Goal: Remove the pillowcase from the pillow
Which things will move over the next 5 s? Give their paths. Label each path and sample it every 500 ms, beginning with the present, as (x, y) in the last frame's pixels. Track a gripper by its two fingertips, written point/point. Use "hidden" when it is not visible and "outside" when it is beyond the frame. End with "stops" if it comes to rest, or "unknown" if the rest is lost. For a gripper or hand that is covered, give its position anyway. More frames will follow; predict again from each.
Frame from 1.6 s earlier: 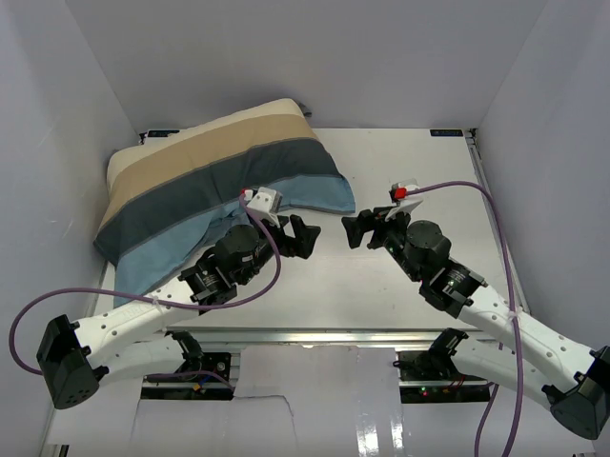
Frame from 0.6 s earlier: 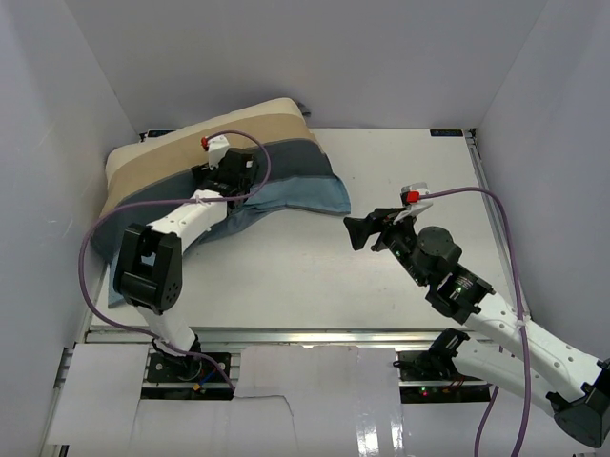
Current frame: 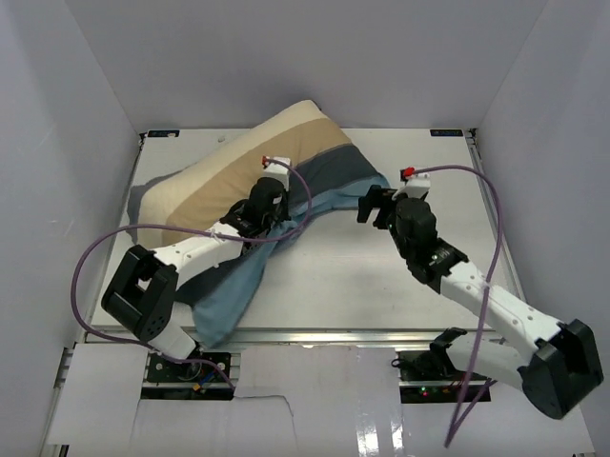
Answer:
striped blue pillowcase: (252, 202) (262, 209) (273, 217) (323, 197) (356, 182) (353, 181) (346, 184) (335, 208) (325, 249) (322, 217) (311, 203)
robot's left gripper: (286, 201)/(286, 201) (310, 227)/(310, 227) (305, 227)/(306, 227) (292, 183)/(320, 190) (220, 195)/(248, 187) (226, 180)/(247, 175) (249, 186)/(249, 186) (218, 152)/(218, 152) (198, 199)/(198, 199) (220, 150)/(233, 140) (200, 127)/(223, 115)
robot's right gripper: (361, 199)/(390, 201) (382, 206)/(408, 210) (376, 198)/(383, 198) (436, 204)/(437, 204) (447, 206)/(447, 206) (439, 203)/(440, 203) (438, 198)/(438, 198) (450, 190)/(451, 190) (453, 217)/(453, 217) (431, 165)/(438, 172) (433, 120)/(453, 132)

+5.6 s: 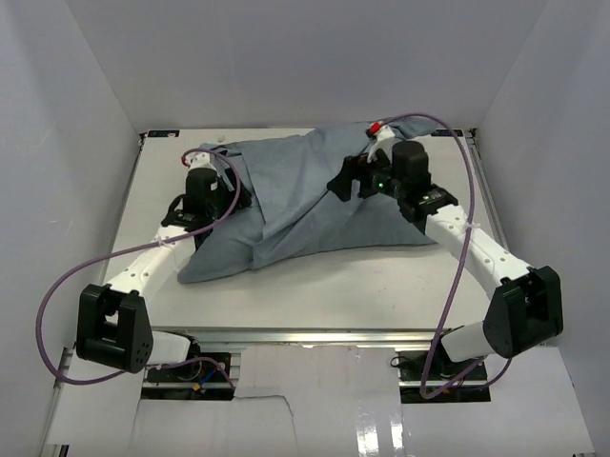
striped blue pillowcase: (311, 196) (323, 198) (341, 197) (359, 195) (356, 195) (357, 195) (353, 198) (344, 203) (345, 200) (347, 193) (351, 187)
white pillow: hidden hidden hidden hidden hidden (354, 193) (348, 197) (339, 203) (340, 200) (342, 193) (345, 187)
robot's left gripper: (223, 203)/(248, 194) (270, 209)/(270, 209) (283, 211)/(283, 211) (255, 209)/(277, 204) (283, 203)/(307, 201) (281, 206)/(281, 206) (256, 234)/(256, 234) (260, 247)/(260, 247) (261, 246)/(261, 246) (253, 237)/(253, 237) (248, 238)/(272, 228)
robot's right gripper: (328, 184)/(352, 175) (291, 226)/(316, 209) (323, 215)/(325, 214) (346, 201)/(346, 201) (342, 201)/(342, 201) (347, 200)/(347, 200) (351, 199)/(351, 199) (307, 212)/(325, 202) (280, 236)/(297, 223) (300, 204)/(318, 200) (302, 195)/(320, 193)

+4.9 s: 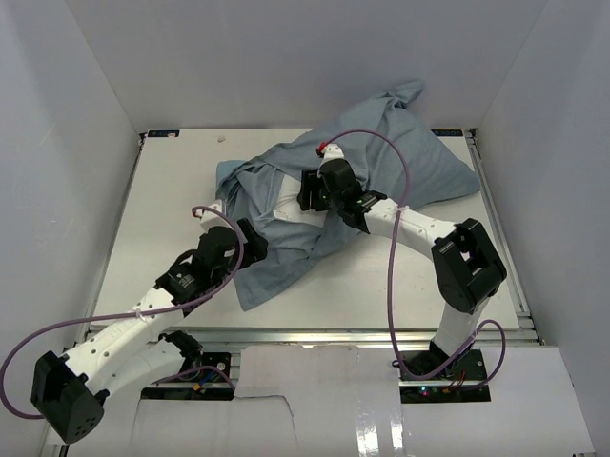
striped blue pillowcase: (350, 189) (353, 185) (353, 185) (354, 185) (353, 185) (349, 186) (348, 189) (347, 191) (351, 192) (356, 195) (366, 202)
white pillow: (344, 189) (347, 185) (347, 185) (347, 185) (347, 185) (345, 188) (344, 190) (345, 191) (350, 188) (357, 192) (367, 191)
robot's left gripper: (242, 249)/(266, 241) (267, 235)/(291, 218) (278, 232)/(287, 225) (263, 250)/(263, 250) (265, 255)/(265, 255) (263, 257)/(263, 257) (258, 255)/(258, 255) (251, 251)/(251, 251) (255, 233)/(255, 233) (253, 229)/(269, 219) (246, 210)/(267, 203)
robot's right gripper: (299, 198)/(317, 196) (301, 197)/(319, 195) (302, 198)/(320, 196) (305, 189)/(323, 188) (300, 200)/(322, 193) (265, 237)/(291, 221) (260, 241)/(283, 229) (276, 221)/(277, 221) (307, 202)/(307, 202) (330, 223)/(331, 222) (342, 212)/(343, 211)

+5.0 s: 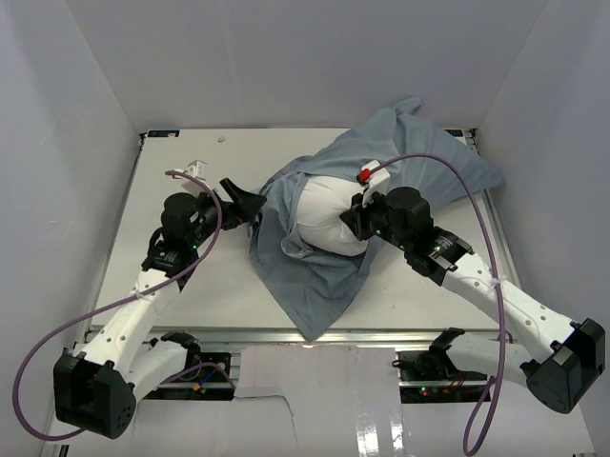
striped blue pillowcase: (366, 202) (365, 199) (366, 182) (371, 182) (370, 182) (371, 184) (370, 184) (368, 185) (368, 185) (370, 187) (365, 190)
white pillow: (367, 191) (367, 188) (364, 182) (362, 183) (360, 181) (360, 183) (359, 185) (357, 185) (356, 187) (354, 193) (343, 204)
robot's left gripper: (245, 205)/(266, 198) (253, 223)/(270, 216) (225, 192)/(225, 192) (227, 205)/(240, 195) (230, 170)/(247, 156) (282, 206)/(298, 186) (277, 214)/(295, 192) (272, 209)/(287, 183) (287, 228)/(303, 202) (295, 217)/(295, 217) (285, 230)/(285, 230)
robot's right gripper: (342, 213)/(342, 213) (344, 206)/(345, 206) (364, 198)/(364, 198) (357, 202)/(358, 202) (348, 194)/(349, 194) (329, 203)/(329, 203) (321, 207)/(322, 206) (320, 208)/(321, 207) (319, 210)/(320, 210) (307, 227)/(325, 217) (276, 166)/(303, 147)

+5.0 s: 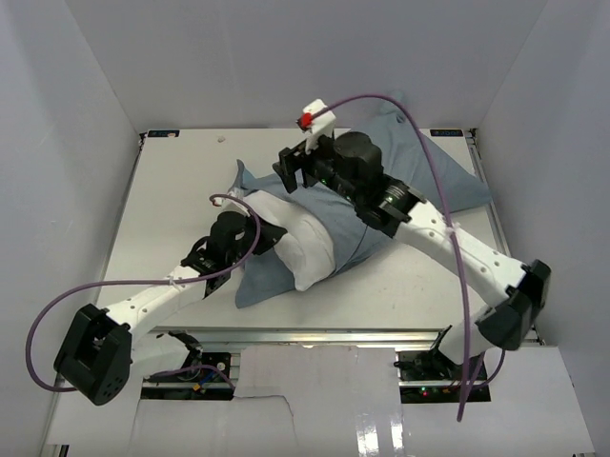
white pillow: (342, 205) (341, 206) (340, 203) (340, 203) (338, 196) (333, 195) (336, 192) (340, 189) (341, 189) (329, 178) (331, 186)
robot's left gripper: (285, 231)/(285, 231) (284, 234)/(284, 234) (281, 225)/(281, 225) (282, 228)/(282, 228) (278, 216)/(278, 216) (267, 209)/(267, 209) (271, 200)/(271, 200) (274, 195)/(274, 195) (273, 195)/(273, 195) (270, 173)/(270, 173) (268, 190)/(268, 190)
robot's right gripper: (273, 165)/(299, 146) (263, 200)/(273, 189) (271, 183)/(274, 181) (279, 173)/(279, 173) (298, 155)/(298, 155) (312, 148)/(313, 147) (334, 152)/(361, 144) (321, 249)/(342, 235) (336, 233)/(336, 233) (375, 213)/(375, 213) (378, 206)/(389, 205)

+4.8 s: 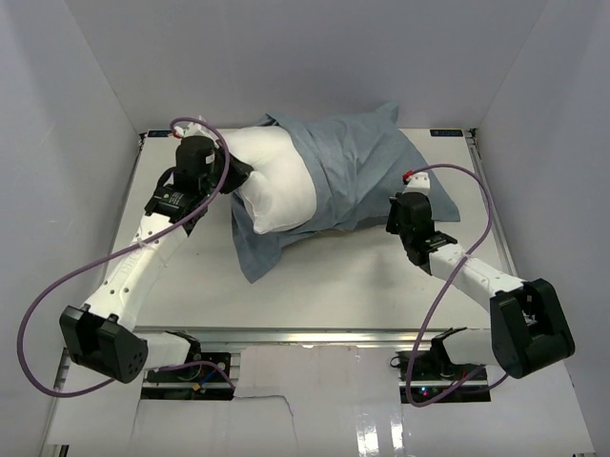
striped blue pillowcase: (350, 180) (363, 193) (370, 198) (371, 195) (372, 197) (375, 198) (376, 193) (375, 189) (378, 189) (379, 186) (376, 183)
white pillow: (317, 174) (344, 198) (350, 208) (347, 203) (340, 202) (340, 197) (340, 188) (337, 185) (333, 181) (327, 178) (325, 191)
robot's left gripper: (253, 168)/(253, 168) (291, 216)/(291, 216) (305, 231)/(305, 231) (302, 230)/(302, 230) (284, 209)/(284, 209) (284, 206)/(284, 206) (274, 185)/(274, 185) (277, 179)/(277, 179) (276, 178)/(276, 178) (258, 158)/(258, 158) (260, 197)/(260, 197)
robot's right gripper: (392, 214)/(392, 214) (354, 152)/(379, 142) (288, 169)/(309, 152) (296, 169)/(296, 169) (325, 140)/(325, 140) (328, 139)/(350, 133) (361, 184)/(388, 172) (331, 242)/(354, 232) (342, 228)/(342, 228) (387, 216)/(387, 216) (380, 213)/(401, 214)

